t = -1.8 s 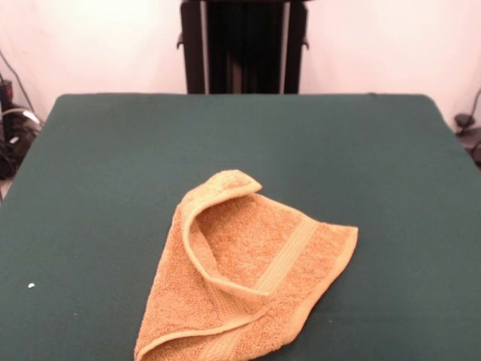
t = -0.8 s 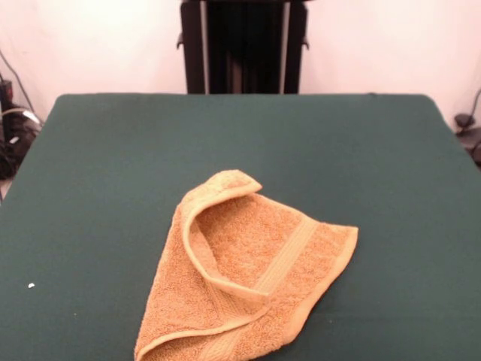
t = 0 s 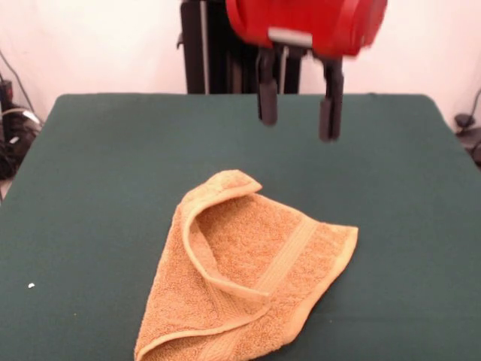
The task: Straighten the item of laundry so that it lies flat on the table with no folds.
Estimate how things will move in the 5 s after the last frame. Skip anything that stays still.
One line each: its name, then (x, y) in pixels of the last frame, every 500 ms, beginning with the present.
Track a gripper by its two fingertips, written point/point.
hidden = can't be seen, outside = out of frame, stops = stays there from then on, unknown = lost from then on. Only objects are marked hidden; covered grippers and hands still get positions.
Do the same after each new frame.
gripper: (324, 143)/(279, 131) (316, 205)/(277, 191) (288, 250)/(252, 234) (255, 279)/(223, 263) (189, 296)/(160, 279) (156, 288)/(130, 271) (174, 279)/(149, 263) (209, 282)/(181, 269) (240, 276)/(208, 269) (269, 281)/(238, 277) (268, 282)/(237, 277)

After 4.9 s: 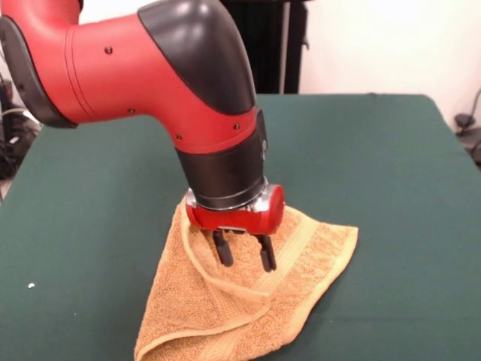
gripper: (268, 281)/(237, 277) (228, 236)/(194, 230) (199, 211)/(163, 204) (205, 233)/(169, 226) (226, 262)/(192, 256) (243, 279)/(211, 274) (251, 284)/(221, 280) (225, 267)/(193, 262) (171, 231)/(136, 223) (141, 239)/(107, 230) (153, 259)/(121, 250)

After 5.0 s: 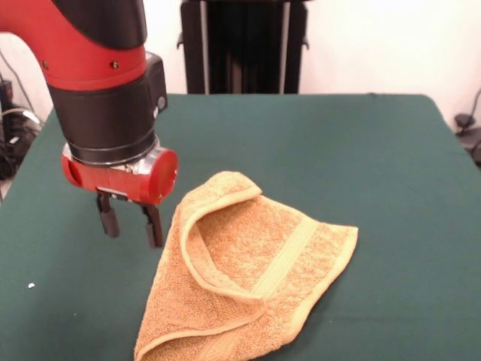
gripper: (161, 260)/(130, 251) (195, 253)/(165, 246) (208, 253)/(178, 246) (226, 270)/(198, 264) (231, 276)/(203, 270) (231, 276)/(203, 270) (229, 276)/(202, 270) (213, 272)/(201, 270) (190, 266)/(190, 266) (184, 264)/(184, 264) (157, 264)/(157, 264)

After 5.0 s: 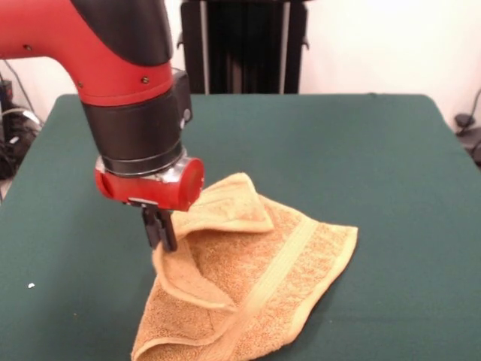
orange towel: (229, 273) (211, 276) (152, 293) (143, 293) (153, 299) stops
gripper: (172, 262)/(172, 262) (115, 269)/(115, 269) (39, 276)/(39, 276) (23, 274)/(23, 274) (49, 279)/(17, 272) (54, 279)/(22, 273) (90, 287)/(56, 282) (140, 291)/(106, 284) (161, 288)/(134, 275) (136, 289)/(121, 268) (120, 293)/(109, 272)

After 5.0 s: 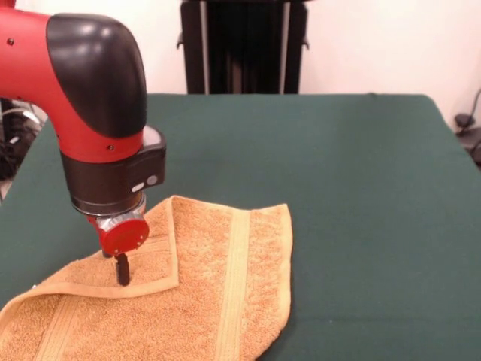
orange towel: (151, 299) (151, 299) (150, 299) (150, 297) (139, 290) (102, 277) (97, 278) stops
gripper: (120, 294)/(109, 272) (117, 296)/(109, 275) (110, 289)/(110, 289) (109, 286)/(109, 286) (75, 257)/(75, 257) (17, 234)/(17, 234) (12, 243)/(14, 224) (21, 243)/(23, 224) (41, 249)/(40, 229) (73, 262)/(69, 243) (72, 268)/(68, 249)

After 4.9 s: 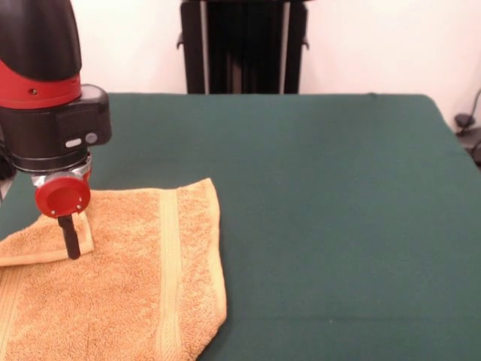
gripper: (72, 268)/(68, 249) (72, 268)/(68, 249) (80, 271)/(75, 252) (103, 276)/(97, 257) (105, 277)/(99, 258) (102, 277)/(96, 258) (99, 279)/(94, 260) (99, 279)/(93, 260) (98, 280)/(93, 260) (93, 274)/(87, 255) (47, 234)/(43, 215)

